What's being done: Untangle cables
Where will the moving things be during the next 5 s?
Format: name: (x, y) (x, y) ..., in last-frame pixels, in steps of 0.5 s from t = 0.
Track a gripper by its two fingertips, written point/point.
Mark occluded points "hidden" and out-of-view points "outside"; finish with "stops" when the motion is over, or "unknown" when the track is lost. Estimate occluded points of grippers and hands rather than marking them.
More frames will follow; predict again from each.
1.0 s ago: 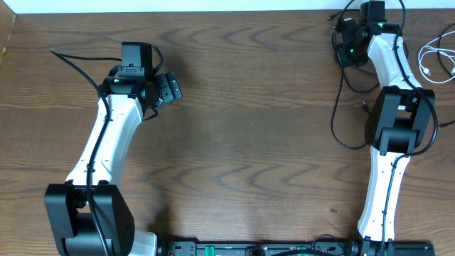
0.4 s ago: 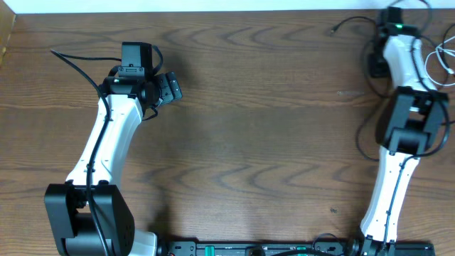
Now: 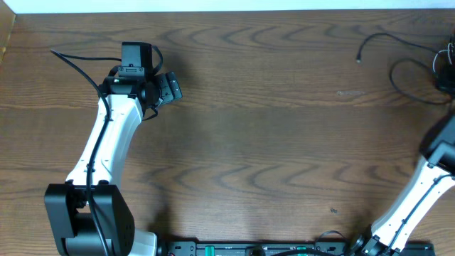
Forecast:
long black cable: (417, 77) (420, 88) stops
robot's right gripper: outside outside outside (396, 49)/(451, 33) (398, 66)/outside (366, 57)/(426, 30) (342, 116)/(393, 98) (328, 144)/(371, 130) (324, 150)/(363, 137) stops

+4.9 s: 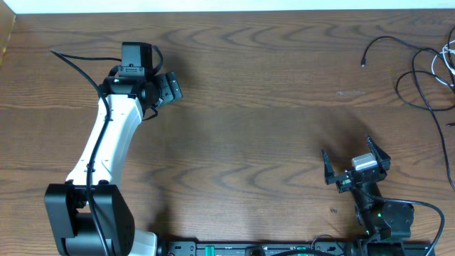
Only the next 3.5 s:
robot's left gripper: (142, 100)/(173, 88) (120, 98)/(153, 85) (110, 105)/(149, 97) (114, 140)/(152, 134) (121, 148)/(157, 143) stops

